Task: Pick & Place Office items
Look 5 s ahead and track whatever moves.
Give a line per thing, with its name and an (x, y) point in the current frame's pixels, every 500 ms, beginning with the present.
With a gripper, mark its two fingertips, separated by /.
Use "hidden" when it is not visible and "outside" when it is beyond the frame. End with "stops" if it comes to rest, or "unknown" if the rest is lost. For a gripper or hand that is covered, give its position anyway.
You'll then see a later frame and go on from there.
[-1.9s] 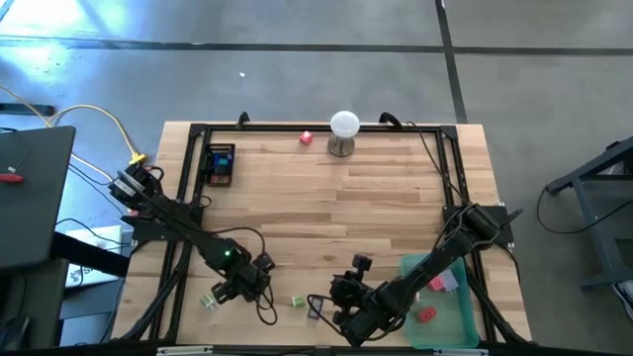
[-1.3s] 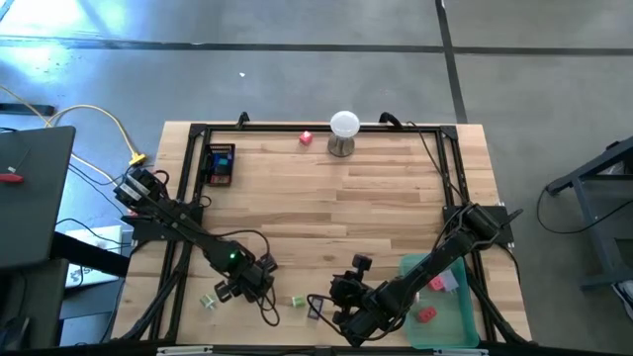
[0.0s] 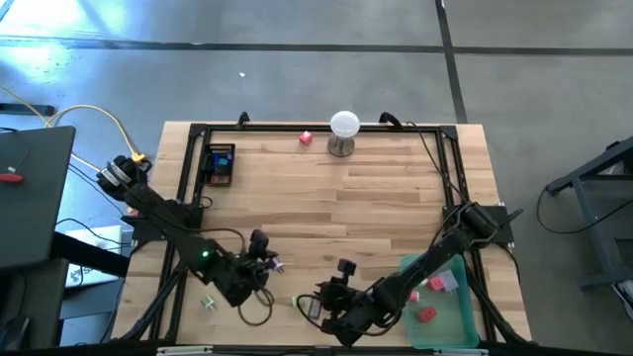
light purple plug adapter: (276, 265) (279, 268) (277, 272) (276, 275) (276, 274) (279, 270) (285, 264) (289, 260) (288, 260) (289, 259) (291, 256)
robot's left gripper: (276, 257)/(273, 264) (280, 258)/(281, 266) (279, 264)/(280, 272) (278, 266)/(279, 274) (278, 266)/(279, 274) (281, 260)/(282, 268) (287, 254)/(288, 262) (291, 251)/(292, 259) (291, 251)/(292, 260) (291, 250)/(292, 259) (290, 246)/(291, 254)
robot's right gripper: (315, 289)/(317, 285) (287, 301)/(288, 296) (283, 303)/(284, 298) (284, 309)/(284, 299) (287, 324)/(289, 294) (282, 281)/(294, 258) (280, 278)/(292, 255) (280, 277)/(292, 254) (280, 279)/(290, 256) (281, 281)/(292, 258) (280, 271)/(292, 251)

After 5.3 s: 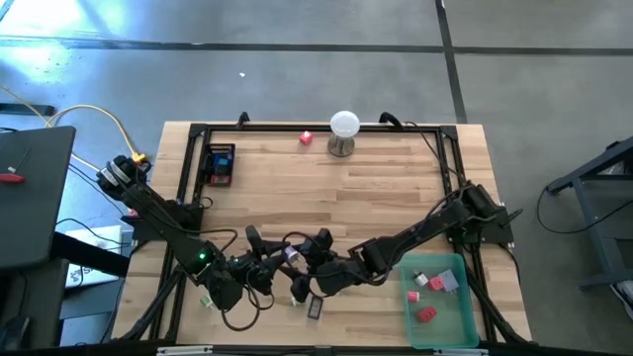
light purple plug adapter: (292, 254) (291, 255) (296, 258) (314, 269) (351, 291) (403, 298) hidden hidden hidden hidden hidden
robot's left gripper: (291, 244)/(292, 253) (292, 246)/(293, 255) (292, 245)/(294, 256) (295, 258)/(295, 271) (294, 255)/(295, 279) (290, 258)/(290, 282) (281, 296)/(271, 319) (277, 302)/(266, 325) (277, 303)/(265, 326) (279, 302)/(268, 325) (286, 306)/(279, 328)
robot's right gripper: (279, 267)/(290, 250) (282, 264)/(289, 252) (284, 264)/(289, 256) (300, 269)/(305, 260) (337, 292)/(342, 283) (394, 304)/(399, 297) (422, 305)/(429, 300) (418, 306)/(425, 301) (413, 304)/(422, 297) (416, 296)/(424, 290) (408, 288)/(417, 282)

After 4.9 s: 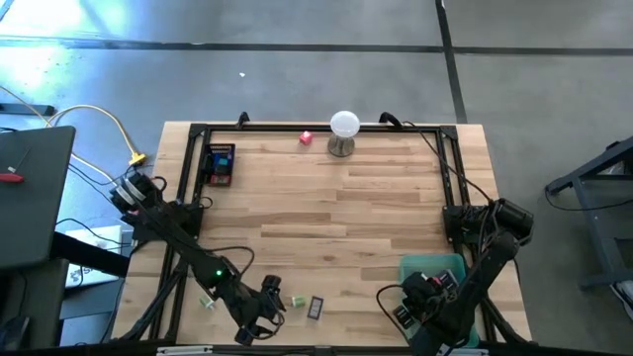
robot's left gripper: (286, 312)/(276, 335) (294, 280)/(292, 302) (295, 283)/(293, 304) (303, 283)/(300, 305) (307, 281)/(305, 303) (307, 283)/(305, 303) (307, 287)/(306, 299) (307, 289)/(306, 299) (310, 301)/(307, 313) (306, 295)/(305, 307) (306, 295)/(304, 306)
robot's right gripper: (408, 291)/(417, 284) (397, 291)/(405, 282) (393, 290)/(401, 281) (393, 290)/(401, 282) (393, 291)/(401, 283) (392, 291)/(401, 283) (392, 291)/(401, 283) (385, 296)/(393, 287) (352, 302)/(358, 291) (324, 302)/(329, 290) (319, 311)/(327, 287)

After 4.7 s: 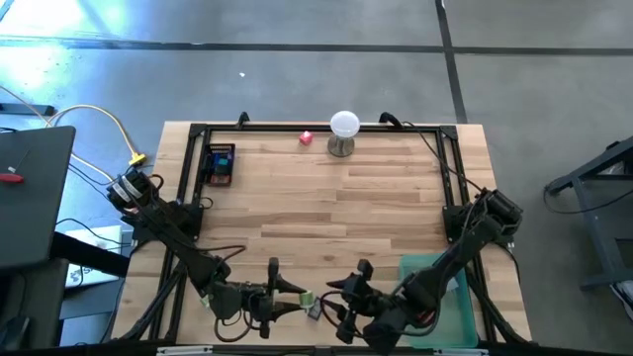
light green plug adapter: (307, 299) (307, 294) (307, 289) (307, 289) (306, 289) (307, 290) (311, 293) (330, 294) (354, 296) hidden hidden
robot's left gripper: (306, 295)/(304, 306) (306, 291)/(305, 302) (307, 284)/(306, 295) (306, 283)/(306, 295) (306, 283)/(306, 295) (305, 288)/(304, 302) (305, 287)/(303, 301) (302, 280)/(299, 311) (301, 285)/(295, 316) (298, 283)/(292, 314) (292, 295)/(282, 325)
robot's right gripper: (322, 299)/(327, 286) (317, 313)/(327, 283) (304, 298)/(316, 272) (297, 301)/(304, 281) (299, 294)/(303, 283) (300, 296)/(304, 286) (303, 299)/(306, 290) (318, 301)/(321, 292) (362, 298)/(367, 291) (410, 290)/(417, 286) (415, 301)/(423, 298)

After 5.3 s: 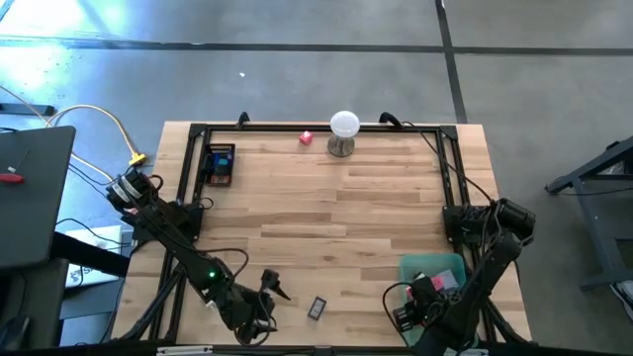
robot's left gripper: (290, 301)/(278, 330) (286, 299)/(275, 328) (284, 301)/(273, 331) (280, 309)/(267, 338) (278, 310)/(263, 339) (277, 309)/(263, 338) stops
robot's right gripper: (412, 304)/(423, 300) (408, 300)/(419, 294) (376, 300)/(383, 287) (347, 328)/(348, 312) (332, 345)/(326, 313) (322, 311)/(314, 285) (324, 312)/(312, 290) (321, 319)/(309, 295) (322, 327)/(310, 302) (325, 313)/(310, 292) (323, 320)/(308, 300)

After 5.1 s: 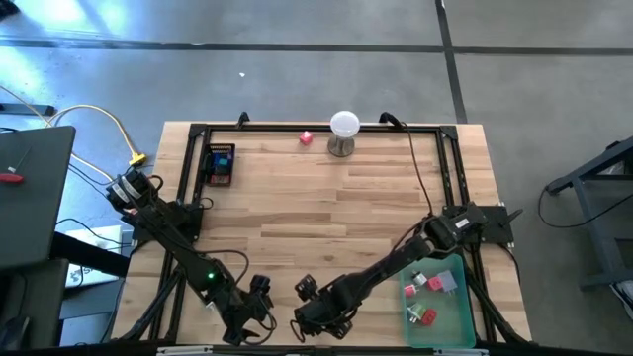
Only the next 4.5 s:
dark purple rectangular case: hidden hidden hidden hidden (307, 299) (308, 294) (308, 290) stops
robot's left gripper: (273, 308)/(260, 336) (272, 308)/(259, 337) (272, 309)/(258, 337) (275, 313)/(261, 342) (292, 289)/(291, 315) (300, 275)/(302, 301) (300, 276)/(300, 302) (306, 279)/(305, 305) (310, 283)/(311, 308) (310, 283)/(313, 305)
robot's right gripper: (323, 320)/(308, 300) (327, 314)/(314, 297) (316, 317)/(311, 309) (306, 308)/(304, 299) (308, 304)/(308, 295) (311, 297)/(313, 289) (311, 291)/(313, 283) (313, 288)/(316, 280) stops

